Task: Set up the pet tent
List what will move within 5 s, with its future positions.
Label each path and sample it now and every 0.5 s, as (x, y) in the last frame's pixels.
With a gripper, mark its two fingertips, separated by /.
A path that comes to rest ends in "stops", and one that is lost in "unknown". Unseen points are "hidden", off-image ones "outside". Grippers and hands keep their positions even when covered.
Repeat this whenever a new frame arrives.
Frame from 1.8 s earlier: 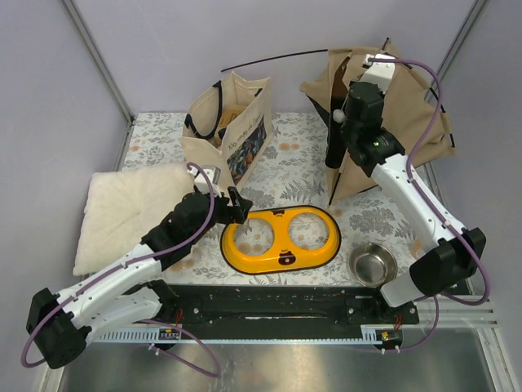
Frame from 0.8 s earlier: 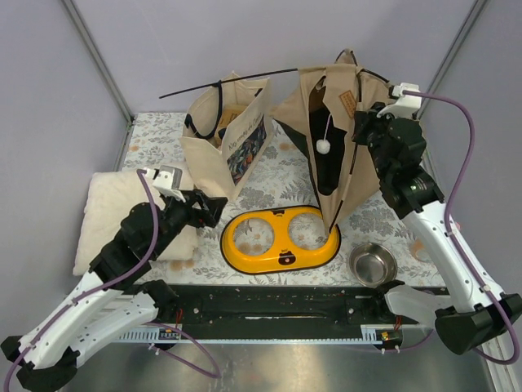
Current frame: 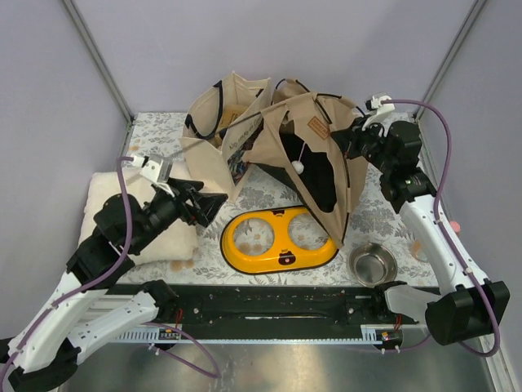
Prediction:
tan fabric pet tent: (312, 154) (315, 154) (316, 157) (321, 155) (334, 144) (344, 129) (355, 113) (357, 118) (358, 123) (359, 127) (360, 127)
thin black tent pole: (263, 113) (263, 124) (267, 130) (268, 138) (269, 146) (277, 146) (285, 147) (297, 151) (310, 156) (321, 160) (321, 161)
robot's left gripper: (205, 183)/(228, 193) (235, 136)/(263, 143) (262, 120)/(280, 129) (283, 132)/(283, 132) (291, 124)/(292, 124) (303, 108)/(303, 108) (304, 112)/(305, 113) (312, 126)/(313, 126) (330, 129)/(331, 129) (332, 125)/(333, 125) (331, 124)/(332, 124)
robot's right gripper: (333, 133)/(333, 133) (328, 143)/(328, 143) (328, 149)/(328, 149) (331, 150)/(331, 150) (329, 147)/(350, 136) (356, 125)/(381, 127) (366, 141)/(392, 148) (360, 165)/(381, 171) (326, 225)/(341, 230) (304, 242)/(318, 241) (297, 253)/(305, 251)

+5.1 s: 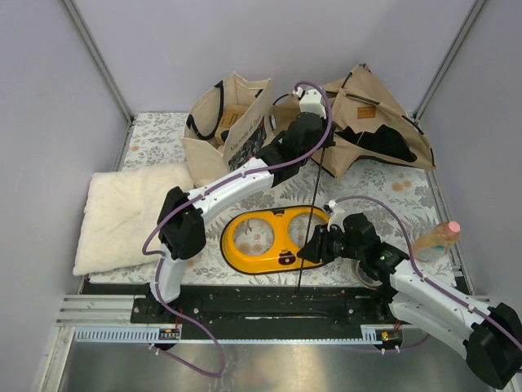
tan fabric pet tent: (360, 127) (364, 136) (362, 135) (361, 137) (360, 137) (361, 137) (361, 137) (361, 137) (361, 137) (361, 138) (358, 141)
thin black tent pole: (321, 162) (338, 163) (340, 161) (339, 154) (338, 152) (339, 151) (339, 151) (339, 151) (340, 151) (340, 151) (339, 155)
robot's left gripper: (331, 124)/(332, 124) (318, 124)/(343, 123) (265, 135)/(290, 135) (278, 195)/(299, 200) (311, 177)/(326, 183) (337, 170)/(348, 175) (345, 167)/(355, 170) (348, 167)/(349, 167) (352, 165)/(354, 165) (351, 167)/(353, 167) (346, 171)/(347, 171)
robot's right gripper: (297, 254)/(303, 253) (301, 256)/(301, 256) (300, 244)/(300, 244) (295, 227)/(295, 227) (293, 224)/(293, 224) (292, 220)/(292, 220) stops

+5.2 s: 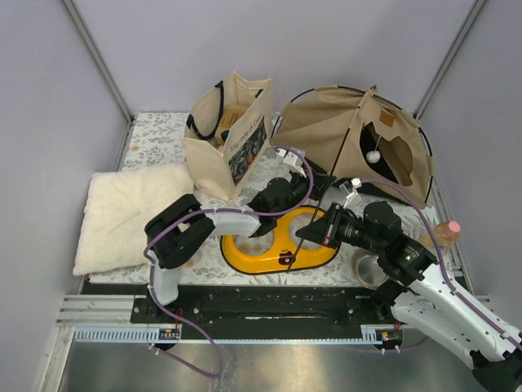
tan fabric pet tent: (356, 142) (352, 149) (351, 151) (350, 152) (348, 154) (346, 156) (344, 158) (345, 157) (347, 154) stops
thin black tent pole: (338, 158) (341, 160) (345, 153) (350, 147) (354, 141) (350, 145) (346, 150) (349, 149) (354, 143) (356, 141) (359, 141)
robot's left gripper: (334, 177)/(335, 177) (312, 210)/(312, 210) (299, 227)/(300, 227) (293, 227)/(293, 228) (294, 230)/(294, 230) (296, 230)/(296, 231) (296, 233)/(296, 233) (295, 234)/(295, 235) (292, 231)/(292, 232) (293, 230)/(294, 230) (300, 226)/(301, 226)
robot's right gripper: (297, 232)/(297, 232) (307, 233)/(307, 233) (312, 203)/(312, 203) (306, 200)/(306, 200) (297, 201)/(297, 201) (290, 207)/(297, 209) (289, 224)/(294, 224) (292, 220)/(292, 220) (294, 206)/(294, 206) (289, 204)/(294, 205) (293, 217)/(307, 217)

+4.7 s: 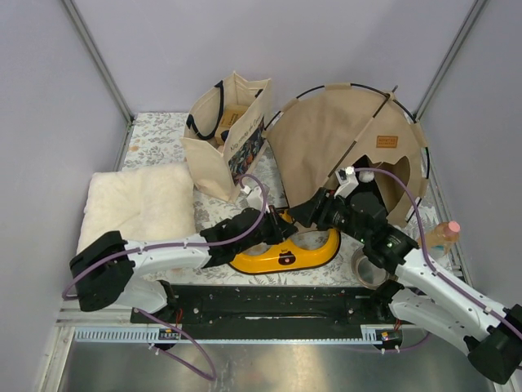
tan fabric pet tent: (347, 154) (351, 152) (351, 151) (354, 149) (358, 147) stops
thin black tent pole: (356, 141) (361, 141) (363, 141) (368, 140) (375, 138) (380, 137) stops
robot's left gripper: (296, 229)/(296, 228) (302, 227)/(302, 227) stops
robot's right gripper: (289, 210)/(300, 211) (298, 220)/(309, 218) (299, 219)/(306, 216) (298, 219)/(299, 219) (310, 214)/(310, 214) (316, 208)/(316, 208) stops

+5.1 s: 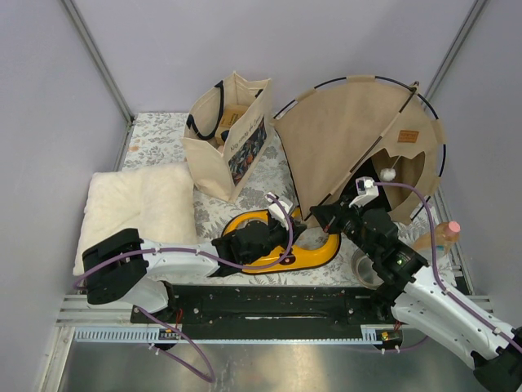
thin black tent pole: (381, 138) (378, 140) (366, 142) (372, 140) (381, 138) (382, 138) (382, 138) (381, 138) (377, 140) (370, 140) (366, 140)
robot's right gripper: (313, 207)/(313, 207) (314, 211)/(314, 211) (308, 217)/(308, 217) (310, 213)/(310, 213) (314, 208)/(314, 208) (316, 207)/(316, 207) (316, 206)/(316, 206) (316, 209)/(316, 209) (314, 210)/(314, 210) (311, 212)/(311, 212) (315, 212)/(315, 212)

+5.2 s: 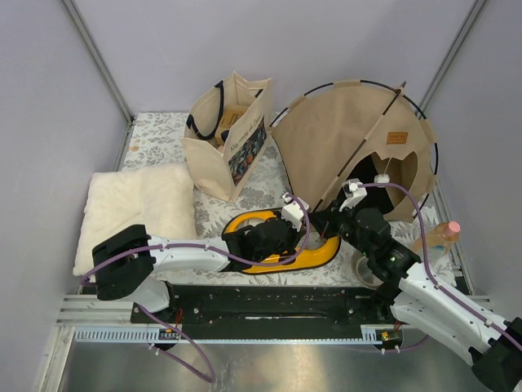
thin black tent pole: (365, 140) (370, 140) (371, 140) (364, 140) (362, 140) (368, 137) (374, 135) stops

